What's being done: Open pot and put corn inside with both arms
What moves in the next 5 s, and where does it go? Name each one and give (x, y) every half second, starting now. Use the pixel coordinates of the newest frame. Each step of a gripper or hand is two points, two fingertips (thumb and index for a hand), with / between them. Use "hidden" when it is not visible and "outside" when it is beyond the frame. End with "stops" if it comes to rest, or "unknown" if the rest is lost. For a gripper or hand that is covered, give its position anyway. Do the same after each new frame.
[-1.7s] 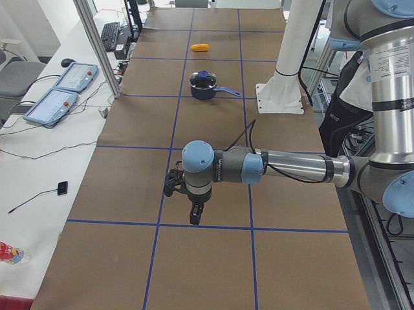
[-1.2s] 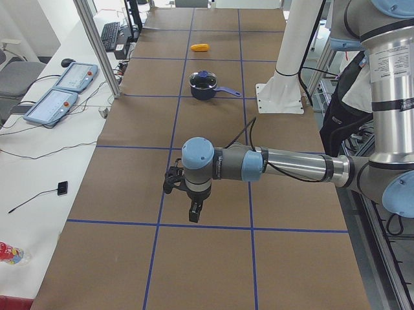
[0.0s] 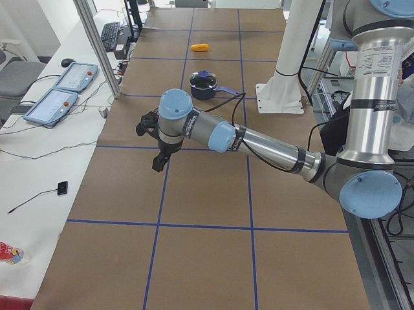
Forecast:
glass lid with blue knob: (203, 79) (203, 79) (203, 79) (203, 79) (203, 79) (203, 79) (203, 79) (203, 79) (203, 79) (202, 74) (203, 94)
hand on the left: outside outside outside (381, 59)/(373, 66) (381, 59)/(373, 67) (380, 59)/(372, 67) (379, 58)/(370, 65) (378, 59)/(370, 66) (378, 60)/(371, 67) (350, 104)/(344, 108) (356, 93)/(351, 98)
robot's left gripper: (161, 170)/(174, 152) (161, 132)/(171, 116) (180, 102)/(185, 89) (192, 84)/(193, 72) (196, 74)/(195, 64) (201, 77)/(199, 68) (204, 79)/(203, 70) (204, 80)/(203, 71) (203, 79)/(203, 73) (202, 74)/(202, 67) (199, 89)/(202, 82)
robot's right gripper: (204, 2)/outside (202, 7)/(200, 2) (202, 10)/(201, 5) (202, 10)/(201, 6) (203, 11)/(202, 6) (203, 11)/(202, 6) stops

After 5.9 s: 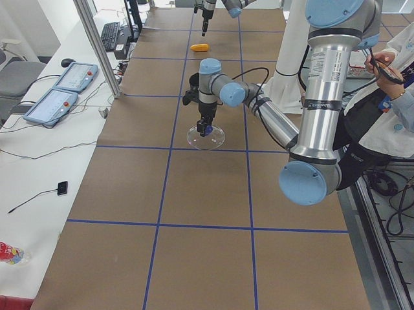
glass lid with blue knob: (206, 137) (206, 152) (206, 166) (204, 172) stops
yellow corn cob: (200, 47) (200, 47) (200, 47) (200, 47) (200, 47) (200, 47) (200, 47) (199, 47) (198, 49) (196, 54) (196, 62)
hand on the right: (392, 68)/(376, 67) (394, 70)/(377, 67) (395, 71)/(379, 67) (394, 70)/(377, 66) (389, 61)/(374, 59) (382, 45)/(372, 46) outside outside outside outside outside
robot's left gripper: (202, 135)/(208, 127) (207, 159)/(213, 150) (204, 172)/(209, 163) (200, 173)/(206, 164) (197, 173)/(206, 160) (196, 169)/(205, 156) (188, 171)/(199, 156) (187, 170)/(197, 156) (186, 170)/(197, 156) (179, 178)/(189, 162) (171, 201)/(183, 182)
robot's right gripper: (203, 36)/(203, 31) (201, 45)/(201, 39) (199, 46)/(198, 40) (198, 45)/(198, 39) (198, 45)/(197, 39) (198, 48)/(197, 41) (199, 49)/(198, 42) (200, 51)/(199, 48) (196, 48)/(196, 46) (191, 53)/(191, 51) (196, 67)/(197, 64)

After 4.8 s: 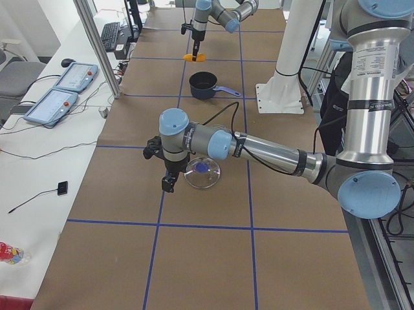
yellow corn cob: (195, 57) (199, 69) (203, 80) (203, 87) stops
robot's left gripper: (171, 192)/(183, 174) (172, 209)/(184, 189) (174, 212)/(184, 191) (177, 217)/(186, 196) (180, 226)/(188, 203) (180, 227)/(185, 203) (180, 226)/(185, 202) (179, 225)/(185, 201) (179, 225)/(185, 201) (183, 226)/(188, 202) (190, 227)/(194, 204)
robot's right gripper: (193, 62)/(194, 59) (199, 77)/(200, 74) (202, 83)/(203, 80) (198, 81)/(200, 73) (185, 63)/(187, 55) (178, 34)/(178, 27) (188, 17)/(187, 10) (204, 6)/outside (210, 5)/outside stops

